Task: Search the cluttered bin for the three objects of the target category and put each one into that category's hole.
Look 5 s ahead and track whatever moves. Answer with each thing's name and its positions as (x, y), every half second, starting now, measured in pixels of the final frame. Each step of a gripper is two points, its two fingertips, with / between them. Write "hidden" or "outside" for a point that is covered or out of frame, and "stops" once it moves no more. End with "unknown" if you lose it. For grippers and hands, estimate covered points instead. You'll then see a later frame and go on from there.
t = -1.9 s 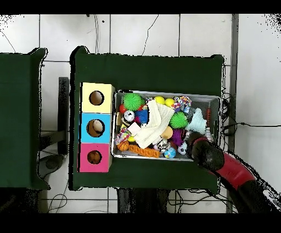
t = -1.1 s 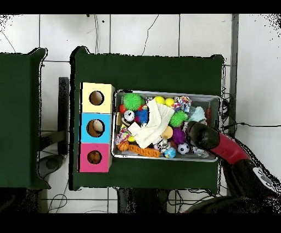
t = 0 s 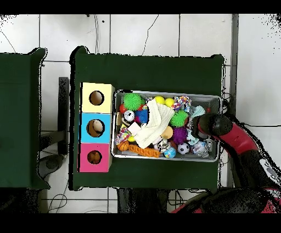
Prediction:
light blue cloth: (196, 123) (197, 123) (198, 124) (200, 125) (201, 129) (203, 133) (202, 138) (199, 144) (197, 147) (200, 146) (204, 143)
green spiky ball: (180, 118) (182, 119) (183, 120) (184, 121) (187, 123) (191, 127) (192, 131) (189, 135) (187, 136) (192, 135) (196, 131)
purple spiky ball: (180, 135) (180, 135) (180, 135) (179, 136) (179, 137) (180, 138) (181, 140) (178, 143) (178, 147) (182, 147) (185, 145)
gripper: (186, 124)/(191, 126) (189, 125)/(192, 126) (191, 125)/(191, 125) (191, 128)/(191, 128) (194, 133)/(194, 133) (197, 139)/(197, 139) (198, 141)/(198, 141) (192, 147)/(192, 147) (193, 148)/(193, 148) (198, 147)/(199, 147) (203, 144)/(203, 144)

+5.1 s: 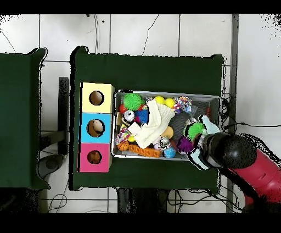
light blue cloth: (205, 142) (207, 132) (198, 129) stops
green spiky ball: (197, 131) (198, 120) (186, 114) stops
purple spiky ball: (185, 145) (187, 134) (180, 129) stops
gripper: (203, 142)/(203, 142) (204, 130)/(211, 133) (206, 115)/(216, 119) (206, 108)/(215, 112) (191, 111)/(200, 115) (172, 115)/(180, 120) (161, 111)/(169, 116) (158, 110)/(166, 115) (159, 108)/(166, 113) (158, 108)/(165, 114) (160, 106)/(167, 112)

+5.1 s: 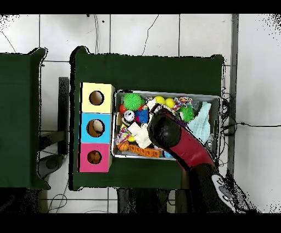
cream cloth: (155, 124) (155, 124) (155, 124) (154, 124) (153, 124) (153, 124) (154, 125) (155, 129) (165, 126) (172, 124) (178, 125)
blue spiky ball: hidden hidden hidden hidden hidden hidden hidden (166, 116) (180, 115) (186, 115) (192, 117)
gripper: (162, 105)/(169, 110) (165, 104)/(171, 109) (158, 106)/(164, 111) (156, 108)/(162, 112) (156, 108)/(161, 111) (158, 110)/(158, 110) (162, 113)/(162, 113) (171, 118)/(171, 118) (183, 118)/(183, 118) (191, 118)/(191, 118) (195, 121)/(195, 121)

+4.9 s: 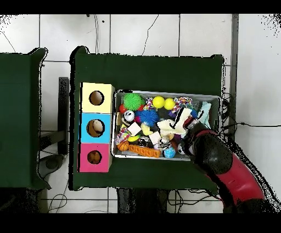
cream cloth: (176, 124) (183, 128) (191, 130) (191, 129) (191, 126) (201, 119) stops
blue spiky ball: (191, 116) (198, 121) (205, 123) (206, 122) (202, 118) (203, 110) stops
globe ball: (169, 153) (169, 153) (169, 153) (169, 153) (169, 153) (169, 153) (169, 153) hidden (180, 152) stops
gripper: (194, 120)/(194, 120) (201, 126)/(201, 126) (209, 129)/(209, 129) (209, 126)/(209, 126) (198, 124)/(203, 128) (190, 127)/(197, 132) (178, 128)/(185, 133) (164, 128)/(171, 132) (155, 131)/(162, 134) (149, 132)/(156, 135) (142, 136)/(149, 138)

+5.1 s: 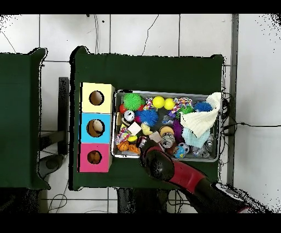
gripper: (140, 135)/(148, 138) (137, 137)/(145, 139) (140, 133)/(148, 136) (147, 123)/(155, 126) (151, 120)/(159, 123) (148, 121)/(155, 124) (145, 123)/(153, 126) (144, 125)/(151, 128) (144, 125)/(151, 128) (148, 126)/(150, 126) (148, 126)/(150, 126)

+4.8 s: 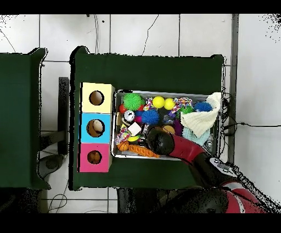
pale yellow toy duck: hidden hidden hidden hidden hidden hidden (148, 142) (144, 150) (134, 159) (124, 166) (116, 171)
gripper: (148, 126)/(150, 126) (148, 126)/(150, 126) (154, 124)/(156, 125) (162, 126)/(164, 126) (164, 125)/(166, 126) (159, 132)/(161, 133) (151, 139)/(153, 139) (145, 147)/(147, 148) (136, 155)/(138, 156) (127, 162)/(129, 163) (118, 169)/(120, 170)

